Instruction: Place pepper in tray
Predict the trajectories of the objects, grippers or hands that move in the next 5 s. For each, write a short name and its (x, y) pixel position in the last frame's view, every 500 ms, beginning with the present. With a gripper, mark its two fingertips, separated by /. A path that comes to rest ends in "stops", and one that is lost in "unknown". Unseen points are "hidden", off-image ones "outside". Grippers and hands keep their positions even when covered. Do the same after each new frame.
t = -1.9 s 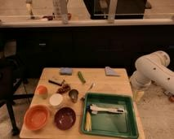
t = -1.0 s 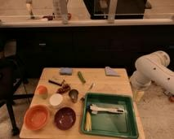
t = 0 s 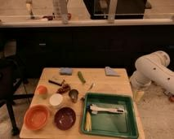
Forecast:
robot's right gripper: (135, 100)/(130, 81) (135, 100)/(130, 81) (132, 99)/(129, 80) (116, 96)/(118, 79) (108, 94)/(113, 79) (107, 94)/(113, 79) (99, 90)/(109, 79) (91, 85)/(104, 76) (82, 83)/(95, 75) (78, 83)/(92, 76) (78, 83)/(92, 76)

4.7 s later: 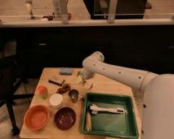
robot's right gripper: (77, 83)/(91, 76) (78, 83)/(92, 76) (75, 82)/(89, 76) (70, 83)/(84, 76) (69, 83)/(82, 76) (70, 80)/(82, 73) (71, 78)/(83, 72) (71, 80)/(83, 74) (76, 78)/(81, 76) (78, 77)/(79, 77) (77, 77)/(78, 76)

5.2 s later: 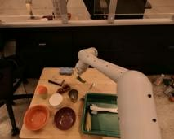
green pepper: (78, 78) (80, 78) (81, 78) (84, 80) (90, 83) (94, 85) (95, 86) (95, 88) (98, 96) (103, 103) (107, 109)
robot's right gripper: (77, 75)/(77, 75) (77, 74)/(78, 73) (78, 74)/(79, 74) (81, 77)/(81, 76) (86, 79)/(87, 78) (92, 83)/(92, 82) (92, 83)/(92, 82) (91, 84)/(92, 83) (94, 92)/(95, 91) (99, 100)/(99, 99) (103, 106)/(103, 105)

